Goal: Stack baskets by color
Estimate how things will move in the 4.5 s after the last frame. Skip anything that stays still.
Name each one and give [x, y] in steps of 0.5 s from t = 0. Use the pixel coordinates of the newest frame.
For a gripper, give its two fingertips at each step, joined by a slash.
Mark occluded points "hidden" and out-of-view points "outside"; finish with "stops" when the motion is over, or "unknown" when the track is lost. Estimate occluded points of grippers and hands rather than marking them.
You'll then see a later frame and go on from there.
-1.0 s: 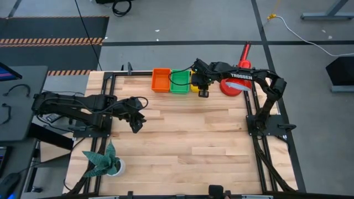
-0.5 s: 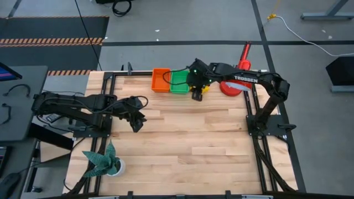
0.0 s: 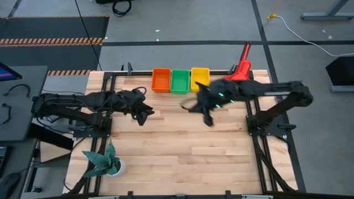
robot's left gripper: [153, 109]/[154, 112] [154, 108]/[156, 111] [157, 106]/[159, 109] [159, 101]/[160, 103] [145, 102]/[145, 103] [134, 105]/[134, 105] [138, 111]/[138, 112] stops
robot's right gripper: [188, 110]/[188, 110] [219, 122]/[219, 122] [229, 119]/[229, 119] [222, 120]/[222, 120] stops

